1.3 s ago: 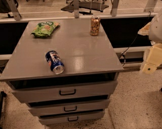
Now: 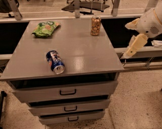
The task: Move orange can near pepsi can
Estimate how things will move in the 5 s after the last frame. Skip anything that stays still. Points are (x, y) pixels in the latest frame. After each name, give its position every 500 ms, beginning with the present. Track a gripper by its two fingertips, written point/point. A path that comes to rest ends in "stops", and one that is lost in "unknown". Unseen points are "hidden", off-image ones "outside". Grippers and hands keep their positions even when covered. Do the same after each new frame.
orange can: (95, 26) (95, 26) (95, 26) (95, 26) (95, 26) (95, 26) (95, 26) (95, 25) (98, 22) (97, 22) (93, 25)
robot gripper: (125, 56)/(126, 26) (117, 50)/(120, 22) (111, 45)/(117, 20) (106, 40)/(115, 19) (101, 36)/(114, 18) (96, 34)/(106, 20) (91, 31)/(98, 21) (88, 29)/(92, 23) (90, 26)/(94, 21) (90, 26)/(93, 21) (86, 29)/(89, 24)

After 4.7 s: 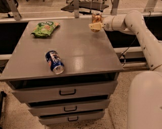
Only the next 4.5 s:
orange can: (96, 22) (91, 26) (84, 30) (77, 33) (72, 37) (68, 40) (67, 42) (66, 47) (65, 49) (65, 49)
robot gripper: (89, 26)/(93, 21) (84, 31)/(87, 25) (76, 35)/(80, 28) (69, 39)/(73, 32) (64, 43)/(68, 35) (61, 46)/(64, 38) (59, 49)/(63, 40) (61, 54)/(65, 39) (62, 56)/(65, 39) (68, 52)/(72, 35)

